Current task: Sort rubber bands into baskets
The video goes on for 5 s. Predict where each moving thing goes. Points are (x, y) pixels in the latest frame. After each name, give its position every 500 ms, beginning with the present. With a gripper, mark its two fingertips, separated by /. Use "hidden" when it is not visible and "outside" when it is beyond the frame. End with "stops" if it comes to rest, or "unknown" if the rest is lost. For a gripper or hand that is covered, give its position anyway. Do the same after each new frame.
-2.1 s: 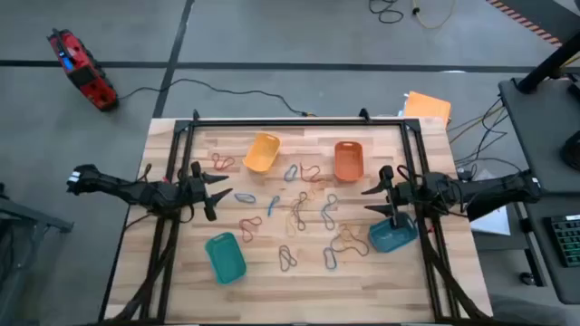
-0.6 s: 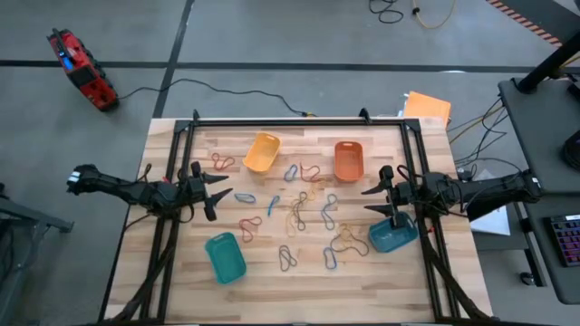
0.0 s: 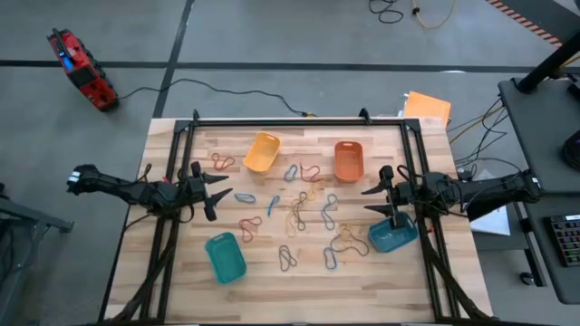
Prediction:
robot's left gripper: (229, 178)/(232, 188) (229, 178)/(232, 188) (230, 179)/(232, 188) (227, 174)/(228, 182) (226, 173)/(227, 180) (233, 184)/(232, 191) (228, 193)/(231, 202) (238, 189)/(240, 199) (240, 187)/(242, 197) (241, 190)/(242, 199) (243, 195)/(243, 196)
robot's right gripper: (362, 208)/(360, 197) (362, 208)/(360, 197) (362, 208)/(360, 197) (357, 192)/(356, 182) (344, 196)/(344, 186) (338, 191)/(339, 182) stops

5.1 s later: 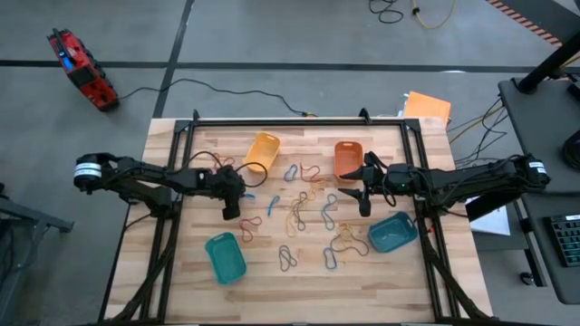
blue rubber band: (246, 197) (249, 177) (253, 157) (258, 143) (261, 148) hidden hidden hidden (256, 162) stops
robot's left gripper: (243, 195)/(243, 195) (245, 191)/(245, 191) (252, 159)/(252, 159) (257, 145)/(257, 145) (257, 149)/(257, 149) (257, 149)/(257, 150) (255, 147)/(258, 150) (251, 159)/(252, 163) (242, 159)/(243, 164) (244, 168)/(244, 172) (247, 166)/(247, 170)
robot's right gripper: (338, 188)/(339, 178) (338, 188)/(339, 178) (338, 188)/(339, 178) (338, 188)/(339, 178) (338, 188)/(339, 178) (338, 188)/(339, 178) (338, 188)/(339, 178) (339, 178)/(342, 168) (339, 178)/(342, 169) (338, 178)/(342, 169) (327, 171)/(331, 162)

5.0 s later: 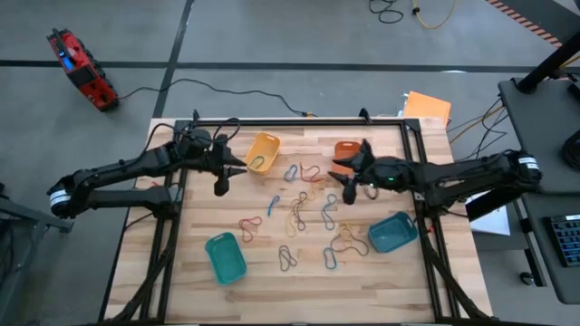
red rubber band: (311, 173) (311, 173) (311, 173) (311, 173) (311, 173) (308, 174) (330, 161) hidden hidden hidden hidden
robot's left gripper: (247, 166)/(247, 170) (251, 157)/(252, 162) stops
robot's right gripper: (327, 171)/(331, 162) (306, 169)/(308, 159) (296, 169)/(300, 161) (301, 173)/(305, 165) (303, 170)/(303, 169) (302, 159)/(302, 159) (329, 135)/(329, 135) (348, 140)/(348, 140) (353, 148)/(353, 148) (356, 146)/(356, 146) (359, 145)/(359, 145)

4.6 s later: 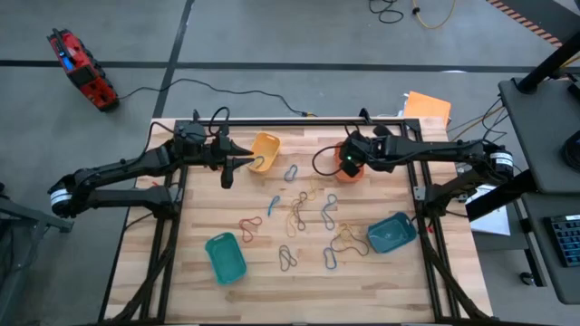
robot's right gripper: (358, 145)/(358, 145) (359, 145)/(359, 145) (353, 147)/(353, 147) (343, 160)/(343, 160) (348, 164)/(348, 164) (351, 153)/(351, 153) (347, 167)/(347, 167) (345, 161)/(345, 161) (343, 159)/(347, 156) (337, 153)/(343, 148) (316, 178)/(318, 172)

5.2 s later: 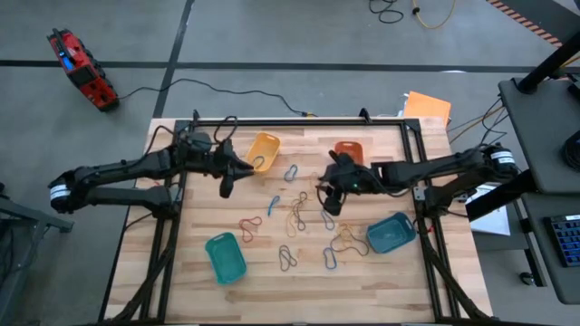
robot's left gripper: (254, 171)/(254, 175) (253, 185)/(254, 189) (263, 192)/(265, 195) (270, 197)/(273, 201) (269, 199)/(274, 207) (268, 202)/(273, 209) (269, 205)/(269, 206) (268, 199)/(268, 199) (258, 206)/(259, 211) (261, 204)/(262, 213) (263, 210)/(263, 211)

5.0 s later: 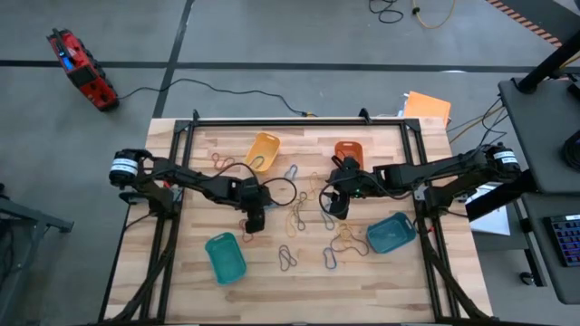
narrow blue rubber band: (268, 206) (268, 199) (265, 178) (257, 156) stops
robot's left gripper: (263, 210)/(263, 211) (265, 204)/(265, 204) (257, 159)/(257, 159) (251, 149)/(251, 149) (254, 150)/(254, 151) (253, 147)/(256, 152) (262, 154)/(265, 160) (263, 168)/(264, 175) (261, 173)/(263, 180) stops
robot's right gripper: (323, 193)/(326, 183) (322, 192)/(326, 182) (320, 180)/(323, 171) (320, 169)/(324, 160) (320, 168)/(325, 160) (320, 168)/(325, 160) (321, 169)/(326, 160) (318, 179)/(322, 171) (318, 196)/(321, 188) stops

